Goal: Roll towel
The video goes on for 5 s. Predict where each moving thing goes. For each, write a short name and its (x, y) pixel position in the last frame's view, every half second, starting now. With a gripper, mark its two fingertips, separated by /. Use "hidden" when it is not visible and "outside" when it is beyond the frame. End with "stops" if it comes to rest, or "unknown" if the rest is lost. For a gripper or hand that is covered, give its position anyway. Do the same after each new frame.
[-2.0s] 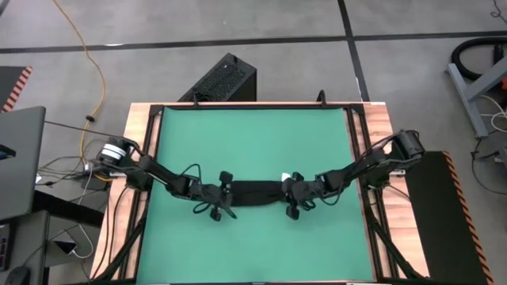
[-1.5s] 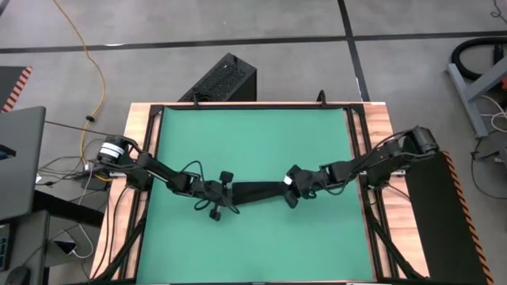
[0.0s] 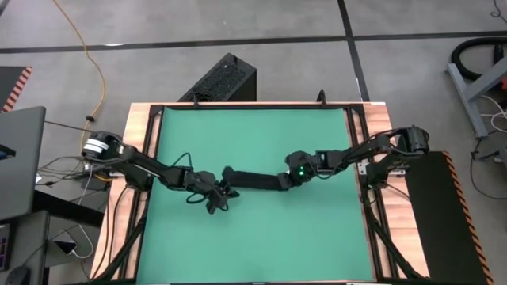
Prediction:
black towel: (260, 181) (261, 180) (261, 178) (262, 176) (262, 174) stops
robot's left gripper: (240, 195)/(240, 195) (246, 184)/(246, 184) (247, 175)/(247, 175) (249, 177)/(249, 177) (248, 174)/(248, 174) (247, 173)/(247, 173) (247, 173)/(247, 173) (246, 174)/(246, 174) (246, 173)/(246, 173) (249, 168)/(249, 168) (251, 168)/(251, 168)
robot's right gripper: (277, 186)/(278, 186) (276, 184)/(277, 184) (277, 185)/(278, 185) (276, 184)/(277, 184) (274, 177)/(276, 176) (279, 177)/(281, 175) (279, 173)/(284, 169) (279, 163)/(283, 158) (278, 174)/(281, 170) (281, 179)/(284, 174) (280, 178)/(284, 173)

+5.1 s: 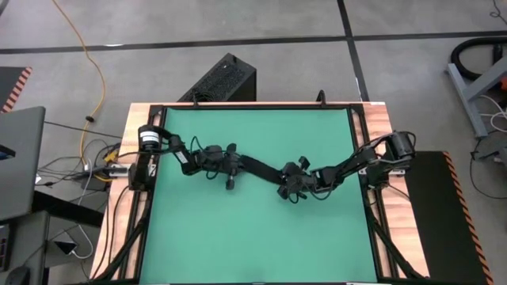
robot's left gripper: (250, 169)/(250, 169) (243, 173)/(243, 173) (251, 154)/(251, 154) (244, 166)/(244, 166) (239, 183)/(239, 183) (230, 189)/(230, 189) (248, 171)/(248, 171) (249, 171)/(249, 171) (246, 177)/(246, 177) (247, 180)/(247, 180) (245, 181)/(245, 181)
robot's right gripper: (281, 179)/(284, 174) (281, 179)/(284, 174) (281, 179)/(283, 173) (281, 179)/(283, 174) (281, 180)/(283, 174) (280, 180)/(282, 175) (279, 180)/(282, 175) (279, 180)/(282, 175) (274, 171)/(276, 165) (265, 181)/(268, 175) (270, 185)/(273, 180)

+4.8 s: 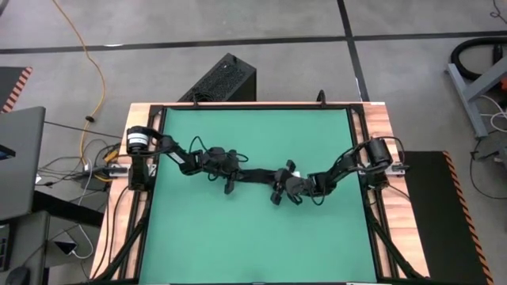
robot's left gripper: (246, 180)/(246, 180) (241, 179)/(241, 179) (241, 169)/(241, 169) (252, 171)/(252, 171) (249, 173)/(249, 173) (238, 167)/(238, 167) (222, 160)/(222, 160) (210, 145)/(210, 145) (208, 146)/(208, 146) (200, 146)/(200, 146) (196, 147)/(196, 147)
robot's right gripper: (268, 183)/(271, 177) (269, 187)/(271, 181) (268, 185)/(270, 180) (268, 185)/(270, 180) (268, 186)/(270, 180) (263, 178)/(265, 172) (283, 159)/(285, 151) (314, 149)/(316, 143) (321, 148)/(323, 143) stops

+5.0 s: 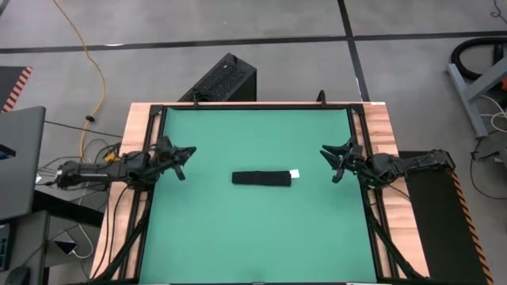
robot's left gripper: (196, 147)/(196, 147) (197, 155)/(197, 155) (199, 165)/(199, 165) stops

